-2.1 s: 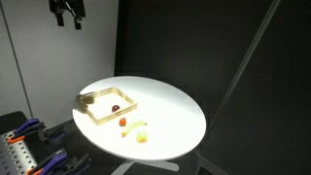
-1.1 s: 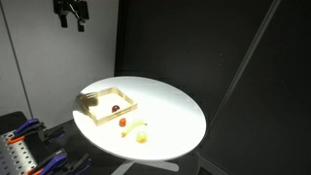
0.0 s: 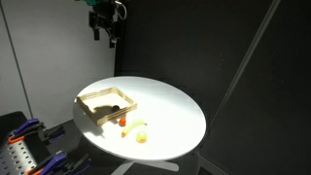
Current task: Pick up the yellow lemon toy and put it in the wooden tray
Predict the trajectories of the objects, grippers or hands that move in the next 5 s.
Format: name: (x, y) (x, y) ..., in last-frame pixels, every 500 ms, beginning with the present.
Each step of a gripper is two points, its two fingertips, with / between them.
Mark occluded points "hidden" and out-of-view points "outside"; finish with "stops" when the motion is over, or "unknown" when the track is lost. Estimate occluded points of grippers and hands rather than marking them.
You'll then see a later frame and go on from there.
gripper: (110, 48)/(97, 41) (122, 66)/(110, 58) (129, 85)/(117, 76) (141, 100)/(129, 91) (148, 109)/(136, 99) (149, 116)/(137, 106) (149, 116)/(137, 106) (145, 117)/(134, 107) (145, 120)/(134, 111) (148, 125)/(136, 115) (149, 129)/(138, 120)

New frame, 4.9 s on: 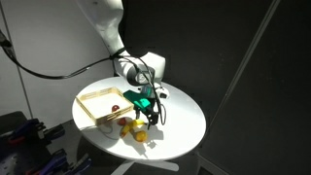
yellow lemon toy: (141, 137) (141, 137) (141, 137) (141, 137) (141, 137) (141, 137) (142, 137) (143, 138) (144, 135) (138, 125) (133, 115)
gripper: (149, 129)/(138, 120) (150, 132)/(139, 123) (150, 135)/(139, 126) (149, 139)/(138, 130) (149, 138)/(138, 129) (149, 139)/(138, 130) (148, 140)/(139, 132) (148, 141)/(141, 135) (151, 138)/(144, 132) (150, 128)/(143, 122) (142, 117)/(134, 112)

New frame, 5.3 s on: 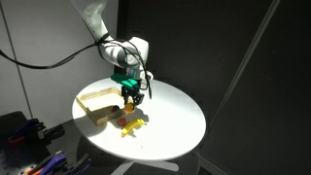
yellow lemon toy: (129, 108) (118, 102) (113, 100) (113, 100) (113, 99) (112, 95) (110, 90) (108, 86) (104, 86) (102, 89) (103, 93)
gripper: (134, 110)/(126, 105) (122, 103)/(114, 99) (117, 101)/(109, 97) (117, 101)/(109, 97) (118, 101)/(110, 97) (117, 97)/(109, 93) (114, 92)/(107, 88) (112, 87)/(105, 84) (107, 88)/(100, 84) (106, 90)/(98, 87) (107, 94)/(99, 92)

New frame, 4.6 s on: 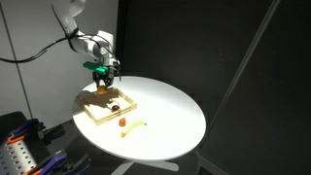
yellow lemon toy: (102, 90) (104, 94) (105, 98) (105, 100) (105, 102) stops
gripper: (106, 91)/(98, 88) (108, 95)/(100, 93) (109, 98)/(102, 96) (109, 101)/(101, 99) (110, 102)/(102, 100) (111, 102)/(100, 99) (112, 101)/(100, 98) (113, 96)/(101, 94) (117, 91)/(105, 89) (120, 89)/(109, 86) (118, 87)/(106, 83)

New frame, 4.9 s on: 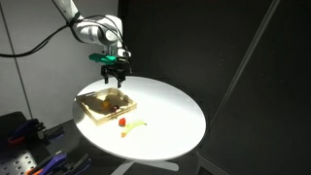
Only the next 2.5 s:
gripper: (119, 88)/(107, 84) (113, 86)/(101, 81) (110, 82)/(97, 77) stops

